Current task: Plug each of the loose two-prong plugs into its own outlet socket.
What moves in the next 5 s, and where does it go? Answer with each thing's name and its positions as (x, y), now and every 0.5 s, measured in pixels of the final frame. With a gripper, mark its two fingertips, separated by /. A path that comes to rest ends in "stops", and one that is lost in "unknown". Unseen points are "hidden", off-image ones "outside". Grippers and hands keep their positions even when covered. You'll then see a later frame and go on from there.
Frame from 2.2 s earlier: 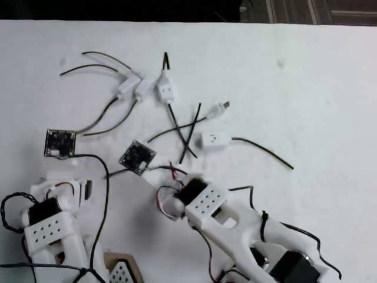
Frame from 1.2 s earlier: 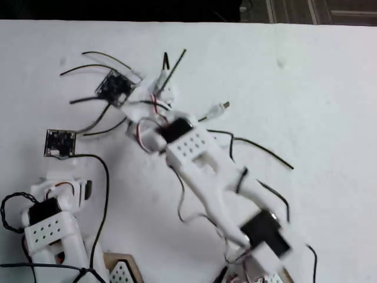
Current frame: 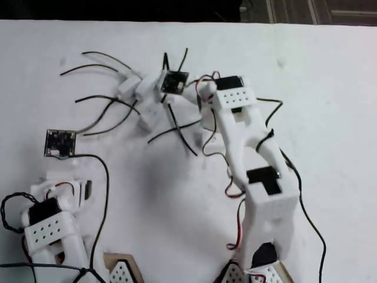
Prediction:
white two-prong plug with black cord: (217, 110) (217, 110) (217, 110) (224, 111) (235, 112) (237, 131) (233, 160) (229, 190) (231, 200) (232, 204) (232, 205)
right gripper: (206, 126)/(221, 107) (212, 123)/(221, 104) (215, 120)/(220, 104) (221, 117)/(226, 105) (231, 116)/(238, 106) (232, 134)/(241, 125) (229, 164)/(238, 156) (226, 194)/(236, 187) (225, 202)/(236, 195) (224, 204)/(235, 198) (224, 205)/(235, 199)

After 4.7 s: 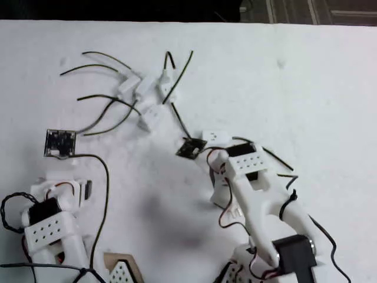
white two-prong plug with black cord: (232, 206) (233, 205) (233, 208) (209, 212) (204, 216) (204, 216) (204, 216) (205, 217) (209, 220) (221, 197) (252, 169)
left gripper: (87, 192)/(71, 192) (87, 192)/(71, 192) (87, 192)/(71, 192) (87, 192)/(71, 192) (87, 192)/(71, 192) (87, 192)/(71, 192) (87, 192)/(71, 192) (87, 192)/(71, 192) (87, 192)/(71, 192) (88, 190)/(71, 190) (120, 173)/(93, 167)
right gripper: (223, 205)/(234, 199) (224, 205)/(236, 199) (224, 206)/(236, 199) (222, 192)/(246, 182) (211, 203)/(234, 188) (191, 225)/(213, 206) (190, 229)/(212, 209) (194, 225)/(213, 209) (200, 224)/(215, 213) (214, 201)/(227, 195) (246, 170)/(259, 169)

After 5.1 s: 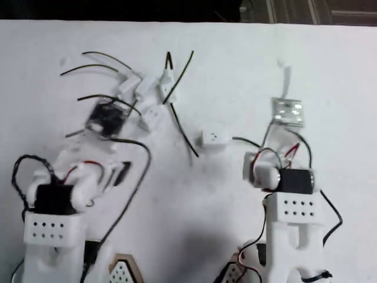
white two-prong plug with black cord: (259, 165) (285, 162) (287, 162) stops
white outlet socket with black cord: (216, 140) (216, 140) (216, 140) (214, 141) (200, 144) (188, 167) (175, 190) (175, 190) (175, 190) (166, 180) (159, 170)
left gripper: (127, 169)/(99, 162) (187, 163)/(165, 137) (208, 158)/(193, 131) (212, 155)/(202, 130) (198, 160)/(194, 133) (181, 161)/(167, 136) (163, 162)/(140, 139) (173, 185)/(153, 159) (182, 208)/(166, 178) (174, 207)/(162, 176) (162, 178)/(144, 152)
right gripper: (252, 165)/(266, 166) (278, 160)/(291, 165) stops

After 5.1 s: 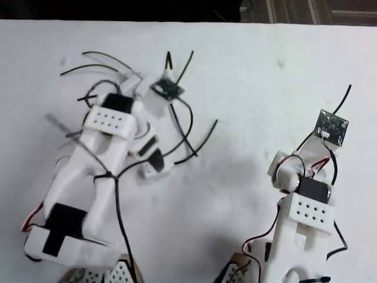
white two-prong plug with black cord: (286, 165) (276, 166) (263, 165) (257, 165) (240, 166) (218, 172) (186, 195) (181, 201) (180, 200) (169, 189) (166, 178)
white outlet socket with black cord: (158, 169) (158, 169) (158, 167) (160, 166) (163, 170) (166, 173) stops
left gripper: (160, 172)/(141, 147) (157, 181)/(145, 155) (155, 181)/(148, 156) (155, 174)/(146, 152) (155, 166)/(136, 148) (155, 160)/(128, 144) (160, 164)/(131, 145) (173, 189)/(143, 162) (174, 197)/(142, 166) (153, 189)/(118, 164) (136, 169)/(100, 158)
right gripper: (279, 162)/(292, 167) (269, 163)/(282, 167) (256, 163)/(270, 165) (249, 163)/(263, 165) (231, 165)/(247, 164) (210, 171)/(226, 169) (179, 196)/(193, 191) (173, 203)/(187, 197) (171, 201)/(185, 194) (158, 187)/(172, 181) (155, 174)/(169, 169)

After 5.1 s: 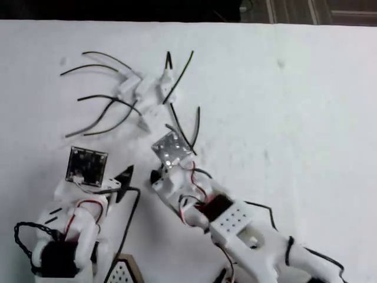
white two-prong plug with black cord: (166, 176) (163, 174) (163, 175) (161, 177) (161, 180) (160, 181) (159, 182) (159, 182) (160, 180) (161, 172) (156, 167)
white outlet socket with black cord: (166, 173) (166, 173) (166, 173) (167, 173) (169, 174) (170, 175) (170, 175) (169, 175) (169, 173) (170, 166) (170, 162)
right gripper: (154, 171)/(168, 167) (152, 169)/(166, 166) (152, 172)/(166, 167) (151, 178)/(166, 170) (153, 187)/(167, 175) (163, 191)/(176, 177) (170, 193)/(188, 174) (161, 192)/(196, 160) (159, 190)/(185, 165) (158, 182)/(182, 158) (151, 175)/(180, 151)

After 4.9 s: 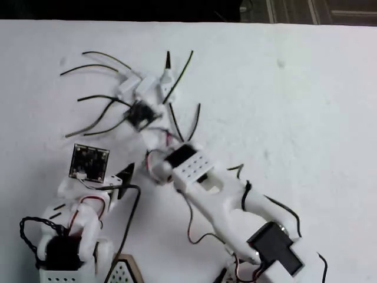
white two-prong plug with black cord: (158, 168) (152, 163) (157, 153) (168, 144) (171, 146) stops
white outlet socket with black cord: (171, 162) (169, 161) (173, 153) (182, 143) stops
left gripper: (134, 163)/(98, 154) (133, 162)/(97, 154) (133, 163)/(97, 154) (132, 161)/(94, 152) (126, 154)/(85, 148) (104, 153)/(74, 150) (72, 157)/(64, 157) (94, 169)/(86, 168) (104, 182)/(94, 181) (106, 187)/(96, 187) (107, 191)/(98, 190)
right gripper: (154, 175)/(180, 152) (146, 171)/(178, 149) (152, 161)/(182, 143) (163, 149)/(193, 131) (169, 146)/(197, 126) (184, 154)/(207, 140) (206, 169)/(219, 166) (224, 176)/(233, 175) (223, 193)/(232, 191) stops

